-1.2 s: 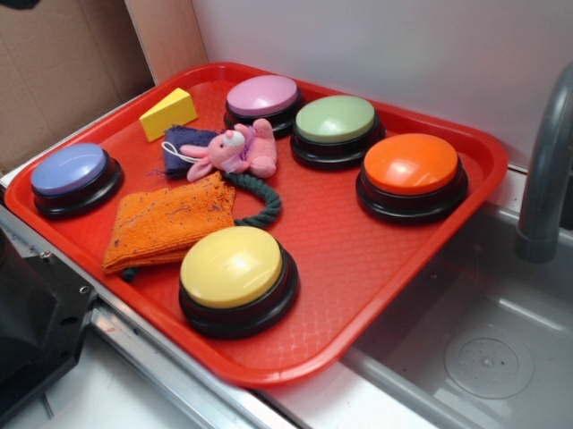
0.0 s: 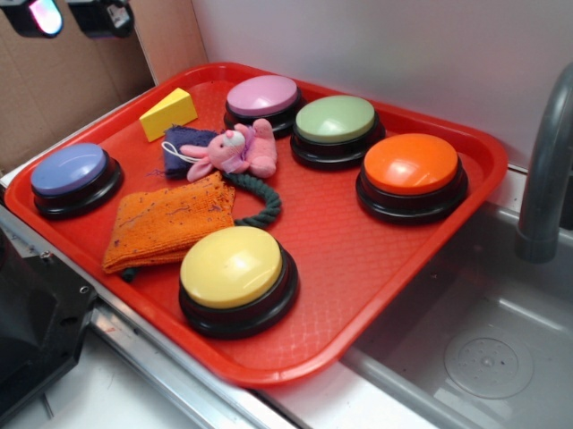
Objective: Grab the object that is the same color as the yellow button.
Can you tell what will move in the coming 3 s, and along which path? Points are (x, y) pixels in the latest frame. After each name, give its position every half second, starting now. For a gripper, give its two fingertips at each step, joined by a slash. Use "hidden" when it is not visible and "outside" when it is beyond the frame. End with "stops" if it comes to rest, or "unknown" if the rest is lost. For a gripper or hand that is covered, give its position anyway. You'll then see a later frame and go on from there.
yellow wedge block: (168, 114) (168, 114) (168, 114) (167, 114) (162, 109) (148, 89) (123, 63)
robot's right gripper: (59, 39)/(116, 38) (99, 72)/(153, 69) (136, 108)/(184, 102) (145, 122)/(191, 118) (159, 122)/(184, 119) (146, 94)/(171, 88) (113, 77)/(138, 71)

